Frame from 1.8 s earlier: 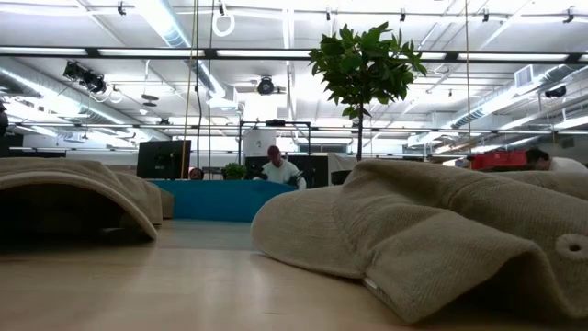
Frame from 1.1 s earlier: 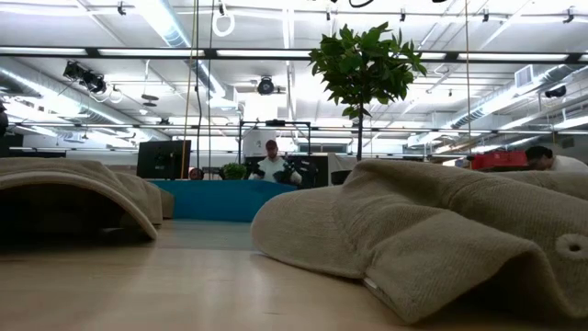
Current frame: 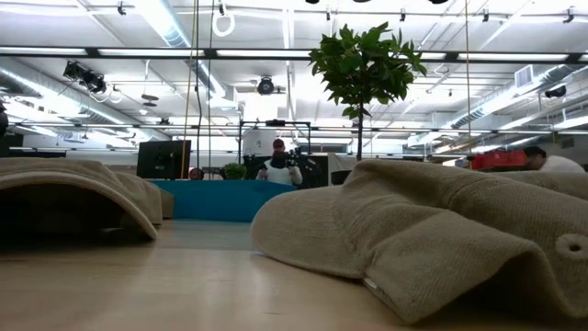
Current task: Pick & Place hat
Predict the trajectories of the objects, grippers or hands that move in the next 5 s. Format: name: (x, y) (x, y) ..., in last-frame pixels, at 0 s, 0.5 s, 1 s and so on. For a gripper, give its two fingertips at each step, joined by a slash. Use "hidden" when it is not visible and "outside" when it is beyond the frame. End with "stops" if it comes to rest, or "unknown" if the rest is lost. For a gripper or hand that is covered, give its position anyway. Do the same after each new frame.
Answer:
dark blue cap: hidden hidden hidden hidden hidden hidden hidden hidden (458, 109) (475, 119) (477, 135)
robot's right gripper: outside outside outside outside outside outside outside (501, 65)/(502, 66) (475, 59)/(475, 59) (485, 78)/(485, 78) (501, 97)/(501, 97)

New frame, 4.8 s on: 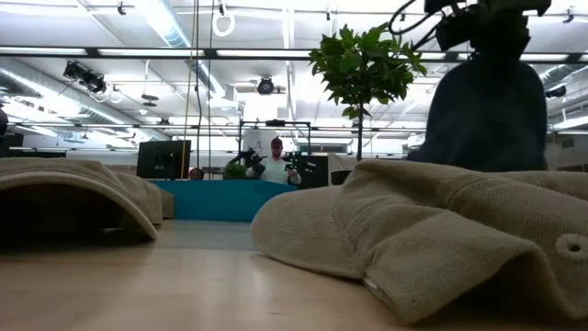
dark blue cap: (483, 134) (467, 136) (471, 145) (483, 147) (454, 148) (454, 151) (471, 165) (465, 166) (458, 167) (466, 175) (464, 178)
robot's right gripper: (498, 96)/(498, 96) (481, 98)/(481, 98) (477, 114)/(477, 115) (493, 113)/(493, 114) (456, 115)/(456, 115) (466, 117)/(466, 118) (475, 136)/(475, 137) (462, 135)/(462, 135) (459, 137)/(459, 138) (467, 151)/(468, 152) (452, 150)/(452, 151)

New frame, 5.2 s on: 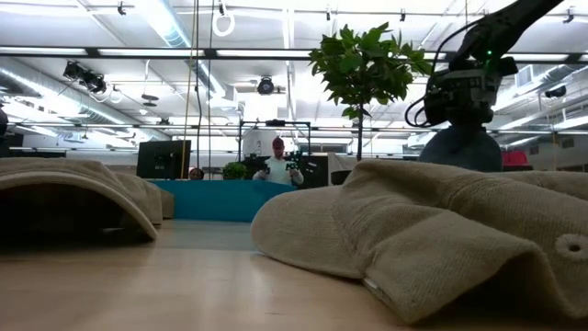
dark blue cap: (460, 178) (462, 182) (464, 186) (467, 189) (471, 191) stops
robot's left gripper: outside outside outside outside outside outside outside outside outside outside (221, 19)/outside
robot's right gripper: (452, 151)/(452, 151) (446, 154)/(446, 154) (445, 169)/(445, 170) (442, 167)/(446, 175) (438, 160)/(452, 179) (456, 163)/(471, 175) (468, 151)/(479, 155) (502, 138)/(503, 138) (474, 53)/(474, 54) (402, 6)/(402, 7) (382, 18)/(381, 19)

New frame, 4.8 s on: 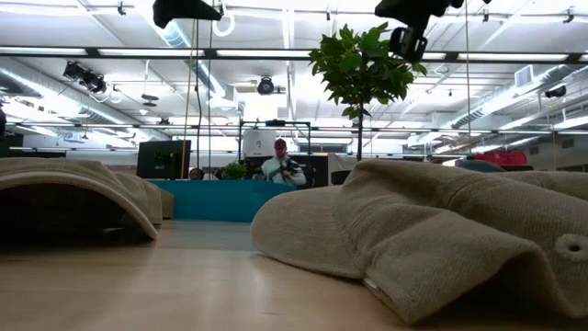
robot's left gripper: (220, 17)/outside (218, 23)/(223, 10) (184, 52)/(187, 43) (220, 81)/(222, 74) (140, 119)/(136, 115) (102, 171)/(102, 163) (113, 177)/(95, 161) (124, 188)/(98, 173) (127, 199)/(101, 174) (93, 215)/(66, 184) (73, 194)/(52, 150)
robot's right gripper: (381, 10)/(381, 11) (375, 34)/(375, 35) (381, 25)/(381, 26) (388, 19)/(388, 20) (381, 25)/(381, 26) (371, 26)/(371, 28) stops

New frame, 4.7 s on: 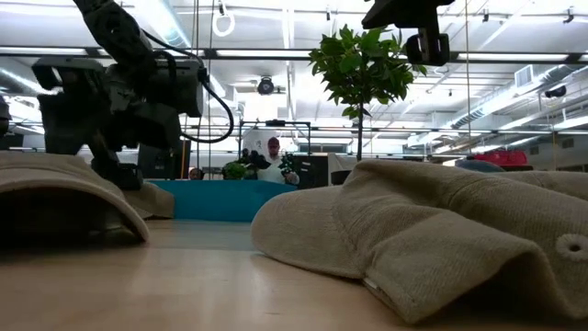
tan cap: (58, 196) (68, 189) (78, 182) (88, 176) (177, 131) (223, 80) (236, 86) (229, 85) (239, 103) (234, 134) (240, 131)
robot's left gripper: (82, 208)/(58, 168) (86, 185)/(72, 155) (73, 148)/(73, 146) (149, 108)/(149, 107) (220, 53)/(219, 53) (232, 8)/(232, 8) (236, 29)/(236, 28) (229, 34)/(229, 34) (238, 52)/(238, 52) (241, 80)/(241, 80) (244, 74)/(244, 74)
robot's right gripper: (368, 24)/(368, 25) (368, 24)/(369, 25) (369, 24)/(369, 26) (371, 23)/(371, 24) (380, 21)/(380, 22) (386, 18)/(386, 19) (381, 17)/(381, 19) (375, 17)/(376, 18) (371, 14)/(371, 15) (366, 19)/(366, 21) (364, 22)/(364, 23)

